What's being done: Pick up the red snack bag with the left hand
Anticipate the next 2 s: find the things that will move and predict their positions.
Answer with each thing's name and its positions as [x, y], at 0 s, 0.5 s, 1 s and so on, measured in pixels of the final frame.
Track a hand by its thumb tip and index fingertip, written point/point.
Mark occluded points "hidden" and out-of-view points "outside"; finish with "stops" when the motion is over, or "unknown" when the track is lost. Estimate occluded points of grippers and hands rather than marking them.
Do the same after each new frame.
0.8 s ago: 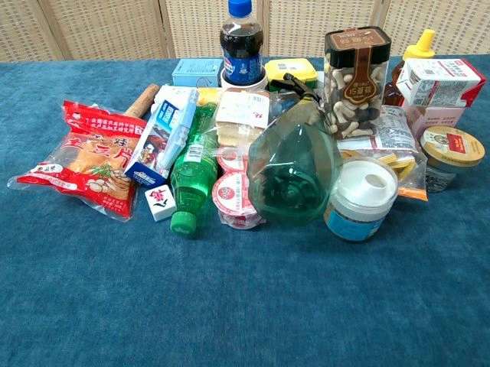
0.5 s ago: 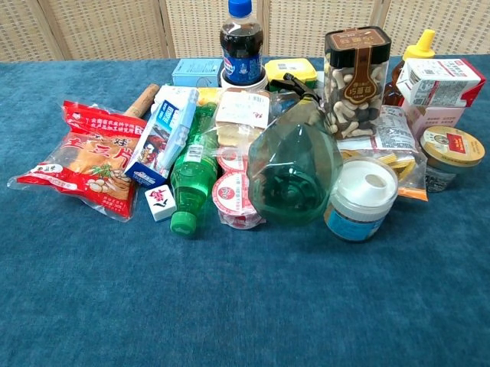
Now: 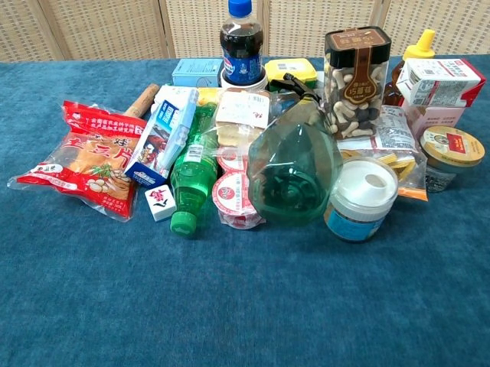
red snack bag: [90, 159] [90, 159] [106, 156] [103, 149] [58, 98]
blue toothpaste box: [156, 144] [156, 144] [157, 144] [154, 144] [150, 112]
light blue translucent case: [175, 131] [175, 131] [177, 131] [174, 138] [175, 143]
wooden rolling pin: [122, 123] [122, 123] [125, 124] [115, 123] [83, 122]
left robot hand: outside [0, 176]/[26, 96] [64, 190]/[107, 110] [72, 168]/[85, 138] [38, 102]/[24, 70]

